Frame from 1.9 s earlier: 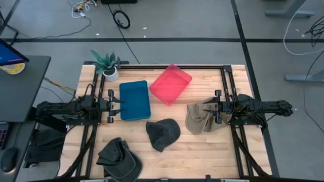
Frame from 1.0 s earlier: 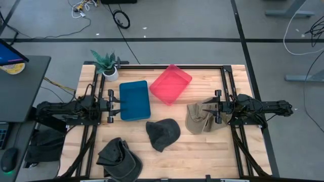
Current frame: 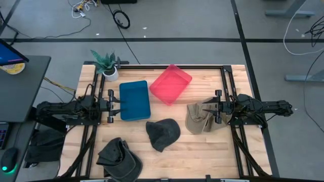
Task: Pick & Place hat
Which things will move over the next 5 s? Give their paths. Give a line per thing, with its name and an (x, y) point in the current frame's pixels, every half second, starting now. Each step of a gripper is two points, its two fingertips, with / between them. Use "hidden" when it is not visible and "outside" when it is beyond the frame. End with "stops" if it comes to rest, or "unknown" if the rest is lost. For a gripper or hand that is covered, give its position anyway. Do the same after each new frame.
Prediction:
robot's right gripper: (203, 110)/(203, 104) (203, 110)/(203, 104) (227, 96)/(227, 89) (238, 93)/(237, 86) (253, 92)/(251, 85) (248, 96)/(245, 88) (216, 99)/(213, 94) (214, 113)/(215, 109) (218, 123)/(219, 120) (212, 123)/(213, 120) (204, 122)/(204, 118)

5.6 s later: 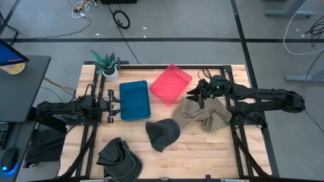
tan baseball cap: (187, 113) (187, 113) (187, 113) (187, 113) (187, 113) (186, 112) (180, 107) (176, 93) (177, 84) (174, 83) (171, 82)
robot's right gripper: (187, 98)/(187, 94) (189, 107)/(188, 103) (191, 118)/(189, 113) (194, 125)/(192, 120) (193, 122)/(191, 117) (193, 119)/(193, 119) (187, 114)/(187, 114) (178, 98)/(178, 98) (186, 82)/(186, 82) (177, 78)/(177, 78) (171, 81)/(171, 81)

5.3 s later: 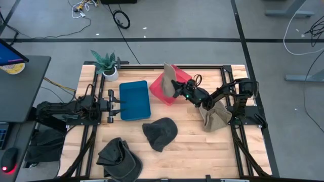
robot's right gripper: (172, 80)/(172, 80) (172, 80)/(174, 78) (178, 77)/(185, 73) (181, 80)/(188, 74) (180, 85)/(185, 80) (178, 92)/(182, 87) (177, 93)/(180, 89) (176, 92)/(180, 87) (183, 94)/(186, 89) (190, 103)/(194, 98) (195, 108)/(200, 104)

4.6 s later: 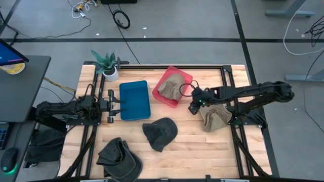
tan baseball cap: (215, 115) (215, 115) (215, 115) (217, 114) (207, 109) (185, 98) (179, 90) (176, 87) (172, 86) (172, 84) (172, 83)
robot's right gripper: (191, 104)/(195, 100) (195, 109)/(200, 105) (197, 110)/(202, 107) (202, 109)/(202, 109) (193, 105)/(193, 105) (177, 98)/(177, 98) (188, 91)/(188, 91) (184, 89)/(184, 89) (177, 86)/(177, 86) (176, 82)/(176, 82) (176, 84)/(176, 83)

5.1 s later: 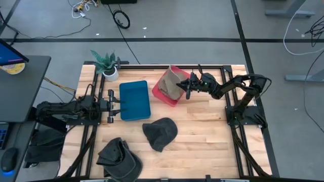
robot's right gripper: (177, 84)/(177, 83) (183, 82)/(186, 78) (188, 78)/(193, 73) (185, 78)/(189, 75) (182, 83)/(184, 81) (190, 81)/(192, 79) (188, 76)/(190, 75) (187, 77)/(189, 76) (175, 91)/(175, 90) (174, 102)/(174, 100) (193, 109)/(193, 107)

